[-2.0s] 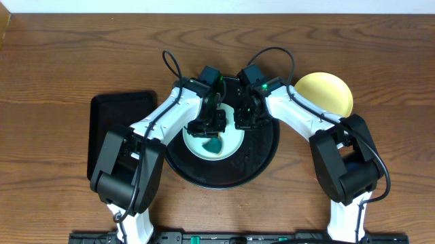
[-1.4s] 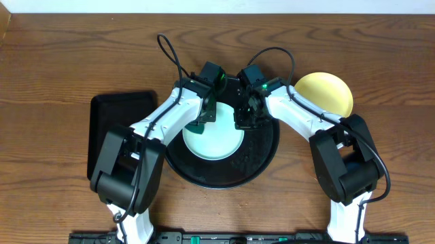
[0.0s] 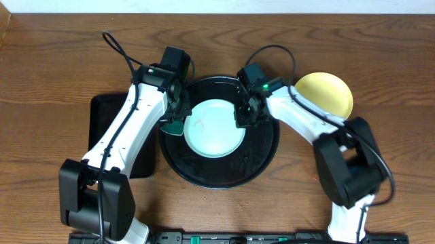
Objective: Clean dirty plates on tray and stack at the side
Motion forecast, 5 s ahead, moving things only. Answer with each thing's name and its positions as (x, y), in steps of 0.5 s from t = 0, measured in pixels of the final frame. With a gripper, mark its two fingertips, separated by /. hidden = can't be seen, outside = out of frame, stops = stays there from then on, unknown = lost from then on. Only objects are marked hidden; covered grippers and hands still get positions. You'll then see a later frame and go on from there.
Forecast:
pale green plate: (214, 128) (234, 102) (239, 92) (245, 89) (244, 100) (276, 98) (318, 89) (320, 95) (322, 99) stops
green sponge: (174, 123) (174, 123) (174, 123) (174, 123) (174, 123) (174, 123) (172, 124) (165, 125) (148, 128) (125, 134) (130, 136)
robot's left gripper: (173, 115)/(174, 115) (173, 115)/(175, 115) (173, 115)/(175, 115) (173, 115)/(175, 115) (173, 115)/(175, 115) (173, 116)/(175, 115) (174, 116)/(175, 115) (173, 117)/(174, 117) (141, 115)/(143, 115) (124, 130)/(127, 129) (116, 133)/(137, 127)
robot's right gripper: (244, 122)/(244, 122) (261, 95)/(261, 95) (260, 89)/(260, 89) (263, 86)/(263, 86) (263, 95)/(263, 95) (297, 93)/(297, 93) (358, 93)/(358, 93) (345, 103)/(357, 107) (318, 92)/(343, 98) (285, 96)/(311, 97) (284, 97)/(310, 97)

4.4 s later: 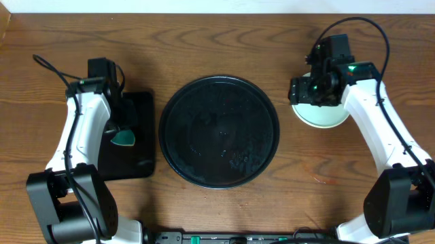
robot's left gripper: (124, 126)/(125, 126) (116, 132)/(136, 126) (103, 115)/(129, 108) (77, 128)/(113, 119) (76, 130)/(112, 121) (76, 130)/(112, 121) (76, 130)/(112, 121) (76, 130)/(112, 121) (76, 130)/(112, 121) (76, 130)/(112, 121) (79, 141)/(115, 132)
robot's right gripper: (289, 95)/(314, 97) (284, 97)/(310, 98) (293, 88)/(329, 88) (334, 79)/(381, 80) (333, 102)/(380, 103) (333, 102)/(380, 101) (329, 123)/(373, 122) (317, 137)/(355, 136) stops

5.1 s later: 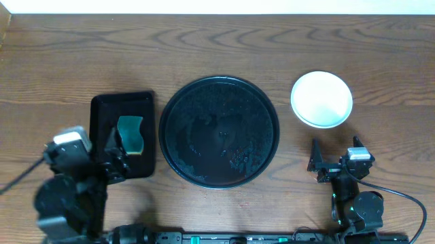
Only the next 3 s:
robot's left gripper: (82, 138)/(118, 131) (104, 133)/(136, 130) (112, 137)/(143, 136) (114, 140)/(144, 139) stops

